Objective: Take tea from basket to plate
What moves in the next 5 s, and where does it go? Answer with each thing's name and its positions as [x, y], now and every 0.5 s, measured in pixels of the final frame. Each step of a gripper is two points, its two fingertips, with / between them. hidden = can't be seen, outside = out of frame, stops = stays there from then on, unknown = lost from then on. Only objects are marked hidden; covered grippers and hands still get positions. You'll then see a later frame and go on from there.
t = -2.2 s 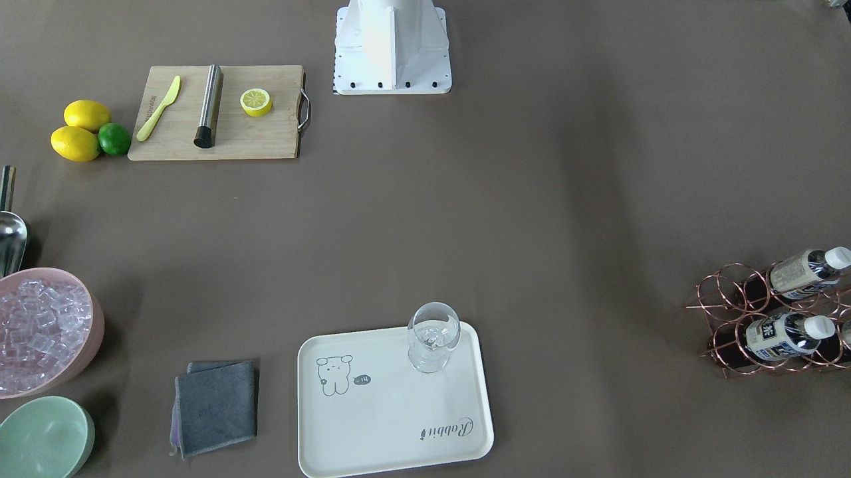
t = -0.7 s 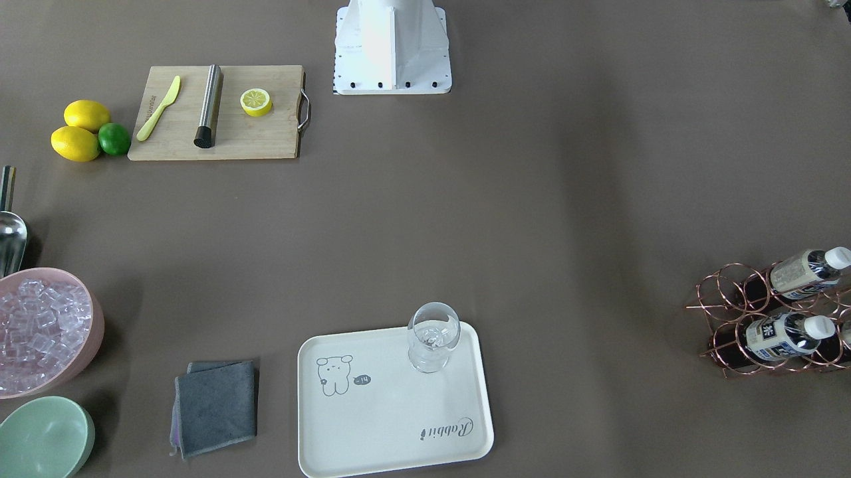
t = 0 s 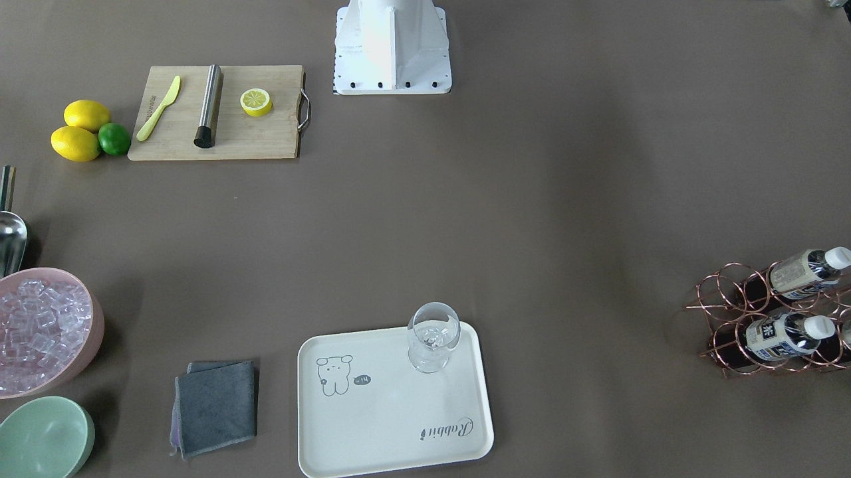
copper wire basket: [793, 316] [793, 316] [793, 316] [793, 316] [793, 316] [793, 316] [793, 316] [793, 315] [793, 314] [787, 311] [725, 288]
white-capped tea bottle: [771, 340] [771, 340] [771, 340] [771, 340] [771, 340] [771, 340] [771, 340] [772, 339] [773, 338] [766, 335] [699, 315]
white-capped tea bottle: [794, 279] [794, 279] [794, 279] [794, 279] [794, 279] [794, 279] [794, 279] [794, 278] [795, 276] [788, 272] [725, 248]
white-capped tea bottle: [850, 340] [850, 340] [850, 340] [850, 340] [850, 340] [850, 340] [850, 340] [850, 339] [850, 338] [843, 334] [790, 309]

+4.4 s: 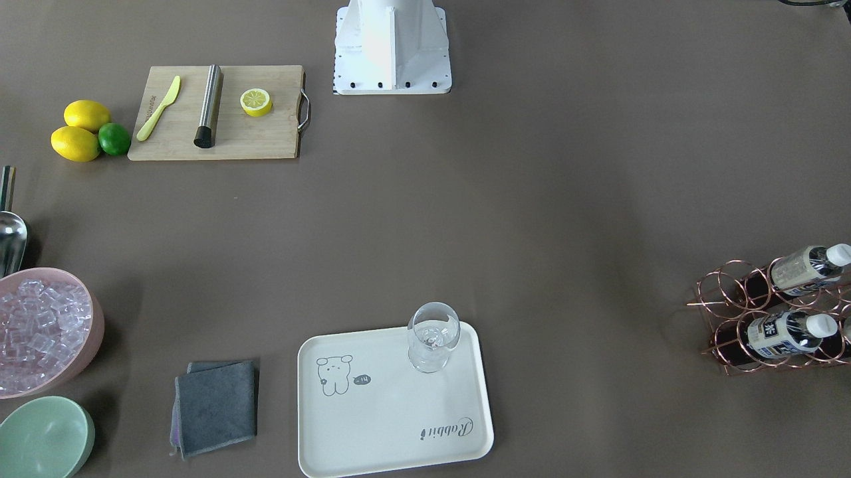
copper wire basket: [794, 313] [732, 291] [670, 268] [605, 248] [538, 228] [472, 208] [419, 199] [400, 196] [388, 193] [393, 194] [400, 193]
white-capped tea bottle: [774, 337] [706, 318] [639, 298] [570, 277] [499, 256] [428, 235] [377, 223] [357, 219] [345, 218] [348, 220] [354, 219]
white-capped tea bottle: [795, 275] [732, 251] [669, 227] [604, 209] [538, 195] [472, 182] [424, 175] [404, 173] [390, 172] stops
white-capped tea bottle: [850, 337] [796, 312] [742, 286] [678, 264] [605, 245] [532, 227] [478, 221] [458, 218] [445, 215] [447, 209] [453, 205]
robot's left gripper: outside outside [784, 210]/[795, 223] [690, 182]/[699, 196] [572, 162]/[578, 175] [492, 141]/[496, 153] [446, 142]/[449, 154] [414, 135]/[417, 147] [394, 135]/[397, 147] [385, 136]/[387, 147] [379, 135]/[381, 147]

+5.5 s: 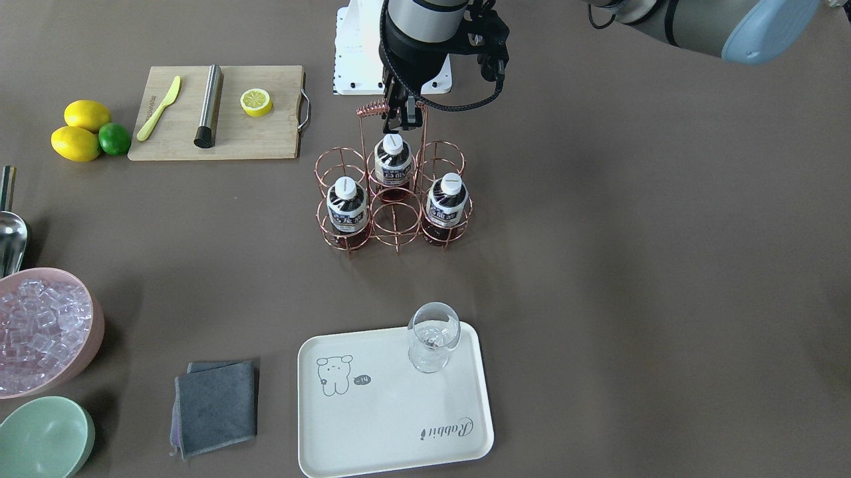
copper wire basket: [394, 187] [392, 184] [390, 181] [390, 176] [391, 171] stops
white-capped tea bottle: [347, 210] [345, 205] [343, 200] [343, 195] [345, 191] [346, 188] stops
white-capped tea bottle: [392, 166] [392, 162] [391, 158] [390, 153] [389, 148] [388, 145] stops
white-capped tea bottle: [445, 206] [443, 204] [441, 203] [441, 196] [441, 185] stops
robot's left gripper: [392, 121]/[394, 132] [397, 120]/[399, 131] [389, 114]/[391, 126] [384, 107]/[386, 119] [384, 108]/[387, 119] [383, 106]/[385, 117] [384, 106]/[386, 116] [391, 107]/[393, 118] [396, 107]/[398, 118] [398, 106]/[399, 117] [402, 115]/[403, 126]

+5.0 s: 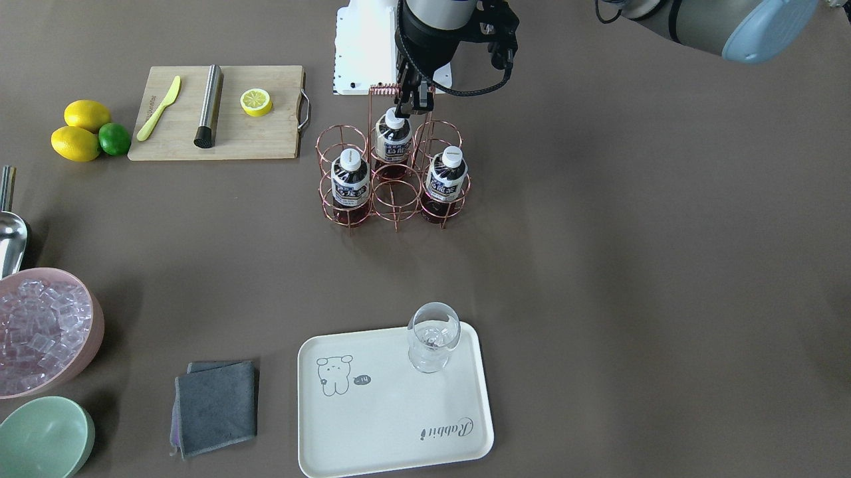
robot's right gripper: outside [75, 195]/[4, 235] [196, 182]/[142, 226] [300, 152]/[258, 199] [341, 128]/[308, 174] [357, 135]/[326, 180] [359, 145]/[330, 187] [358, 146]/[332, 185] [359, 150]/[338, 181] [357, 159]/[346, 175] [351, 150]/[340, 167]

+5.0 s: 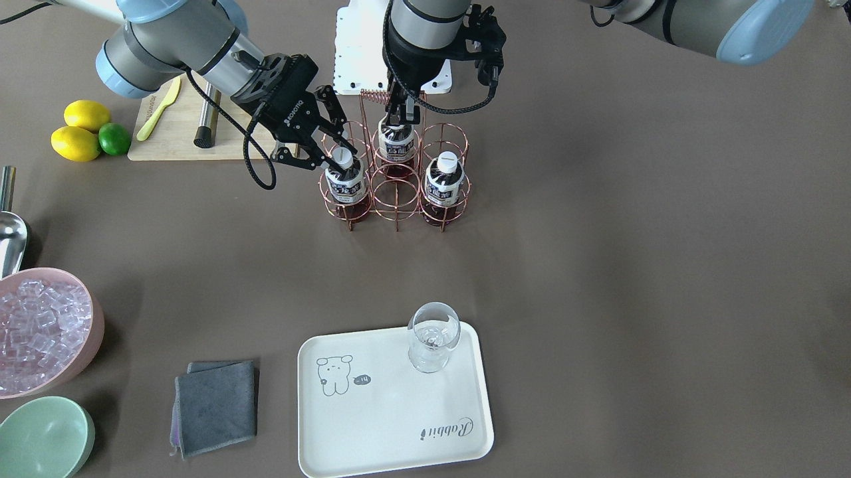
white-capped tea bottle: [347, 182] [341, 176] [334, 169] [328, 164] [305, 172] [283, 180] [278, 279] [281, 363] [304, 371] [327, 379] [344, 385]
robot's right gripper: [351, 151]/[341, 168] [347, 133]/[337, 151] [334, 128]/[323, 146] [318, 122]/[306, 142] [296, 115]/[281, 137] [259, 174]/[239, 197] [260, 273]/[237, 299] [280, 355]/[257, 381] [331, 365]/[312, 387] [346, 366]/[328, 386] [356, 362]/[338, 383]

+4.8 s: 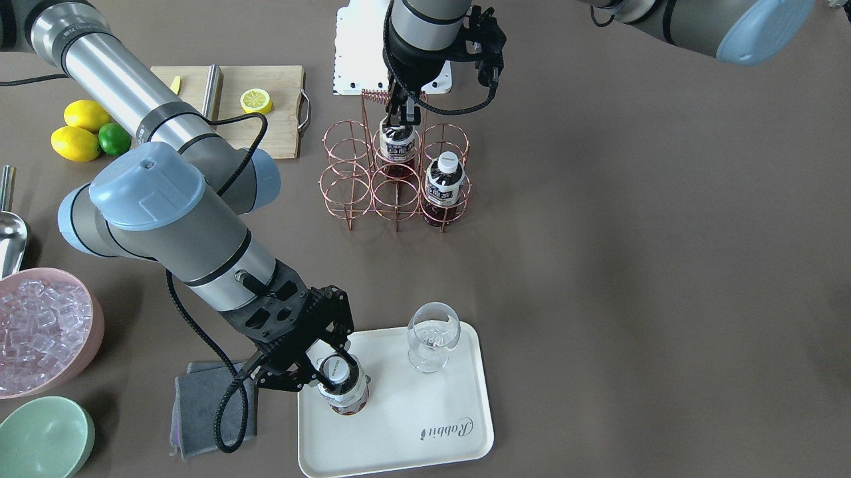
copper wire basket: [395, 169] [395, 169] [395, 169] [395, 169] [397, 168] [405, 166] [440, 168] [524, 176] [608, 185] [698, 192] [767, 197]
white-capped tea bottle: [398, 146] [398, 146] [398, 146] [398, 146] [400, 146] [411, 144] [447, 146] [529, 154] [612, 161] [704, 169] [779, 174]
white-capped tea bottle: [444, 187] [444, 187] [444, 187] [444, 187] [447, 188] [461, 190] [499, 195] [584, 204] [669, 214] [759, 227] [824, 238]
robot's left gripper: [390, 116]/[391, 127] [390, 115]/[391, 126] [390, 115]/[391, 126] [390, 115]/[391, 126] [391, 115]/[391, 127] [404, 107]/[405, 118] [476, 101]/[479, 113] [569, 112]/[573, 125] [700, 114]/[704, 127] [830, 116]/[833, 129] outside
robot's right gripper: [353, 363]/[336, 383] [357, 362]/[340, 382] [358, 361]/[341, 381] [359, 358]/[342, 378] [365, 345]/[332, 381] [356, 332]/[305, 386] [261, 291]/[197, 347] [55, 227]/outside outside outside outside

